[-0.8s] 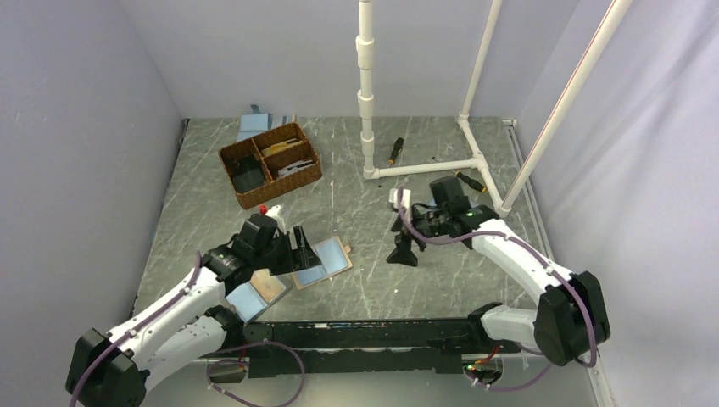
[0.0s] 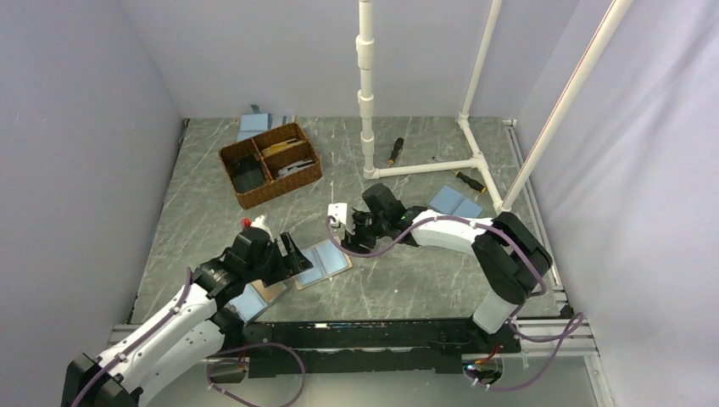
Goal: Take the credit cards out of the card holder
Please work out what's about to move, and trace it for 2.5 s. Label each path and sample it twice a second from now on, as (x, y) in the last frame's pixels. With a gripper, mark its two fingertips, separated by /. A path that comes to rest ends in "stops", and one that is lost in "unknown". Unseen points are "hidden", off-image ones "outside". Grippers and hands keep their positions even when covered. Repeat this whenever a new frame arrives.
open tan card holder with two blue pages: (322, 263) (326, 263) (378, 223) (416, 202) stops
left gripper: (285, 234)/(312, 266) (281, 235)/(309, 268) (279, 237)/(306, 269) (281, 230)/(308, 262) (276, 191)/(297, 221) (269, 183)/(286, 211)
right gripper: (343, 244)/(357, 250) (340, 232)/(347, 237) (392, 193)/(398, 198) (424, 176)/(430, 180) (430, 184)/(445, 202) (438, 180)/(453, 205)

